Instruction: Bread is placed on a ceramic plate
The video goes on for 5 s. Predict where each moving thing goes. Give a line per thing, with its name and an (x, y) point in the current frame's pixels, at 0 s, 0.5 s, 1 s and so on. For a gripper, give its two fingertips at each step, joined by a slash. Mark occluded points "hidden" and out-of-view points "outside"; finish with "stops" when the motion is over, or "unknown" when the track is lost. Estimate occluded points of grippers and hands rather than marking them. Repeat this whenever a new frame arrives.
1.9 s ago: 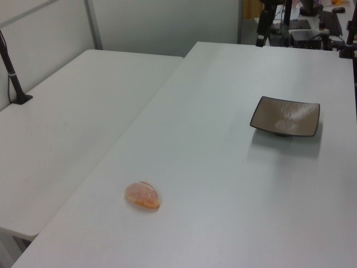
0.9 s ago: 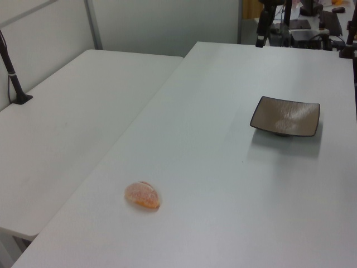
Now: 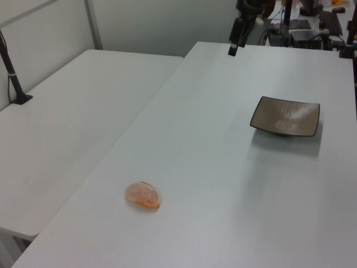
orange bread: (143, 195) (143, 195) (143, 195) (143, 195) (143, 195) (143, 195) (143, 195) (142, 195) (139, 188) (141, 150) (163, 122)
gripper: (239, 49)/(230, 57) (201, 67)/(187, 74) (174, 100)/(159, 109) (160, 132)/(147, 143) (152, 160)/(141, 175) (151, 178)/(141, 195) (150, 185)/(142, 203) (146, 190)/(141, 201) (144, 185)/(140, 194) (146, 149)/(141, 156) (167, 121)/(162, 127)

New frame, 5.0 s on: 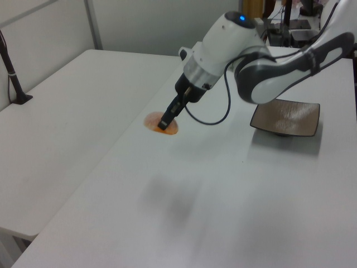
orange bread: (161, 123) (202, 97) (244, 79) (271, 77) (285, 84) (284, 101) (283, 112) (285, 117) stops
gripper: (165, 122)/(160, 128) (209, 90)/(203, 96) (248, 76)/(246, 82) (275, 72)/(275, 78) (291, 77)/(292, 83) (286, 98)/(287, 104) (285, 110)/(286, 116) (289, 111)/(291, 121) (289, 107)/(292, 120) (282, 69)/(285, 81) (283, 36)/(280, 46)

